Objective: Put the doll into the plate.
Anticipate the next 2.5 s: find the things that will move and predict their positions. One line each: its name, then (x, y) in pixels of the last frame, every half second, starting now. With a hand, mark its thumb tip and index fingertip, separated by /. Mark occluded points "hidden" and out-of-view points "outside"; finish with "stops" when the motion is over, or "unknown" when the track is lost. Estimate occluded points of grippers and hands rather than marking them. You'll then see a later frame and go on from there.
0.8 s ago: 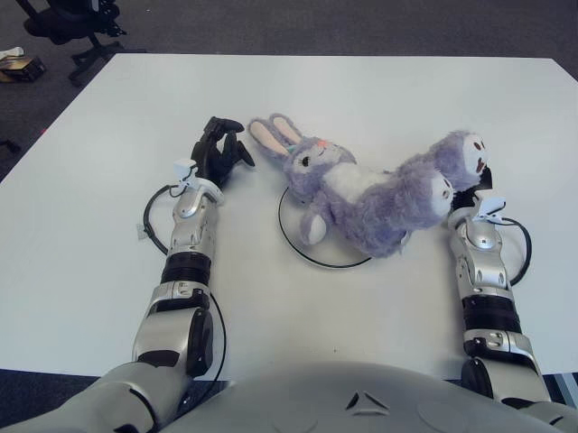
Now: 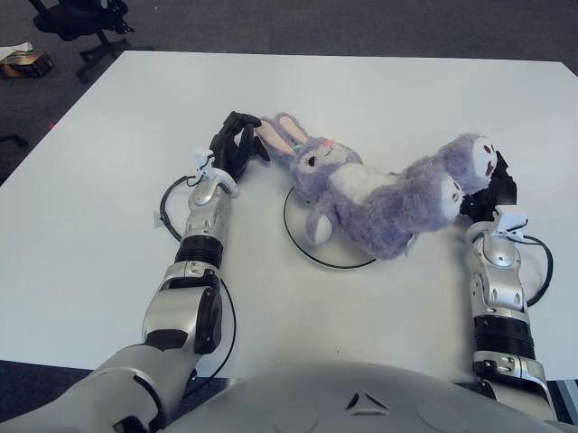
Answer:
left robot hand: (268, 160)/(260, 124) (277, 158)/(271, 122) (284, 158)/(278, 122) stops
right robot hand: (459, 206)/(471, 166) (468, 209)/(484, 174) (474, 214)/(491, 181) (477, 216)/(493, 184) (477, 216)/(492, 184) (472, 215)/(488, 183)

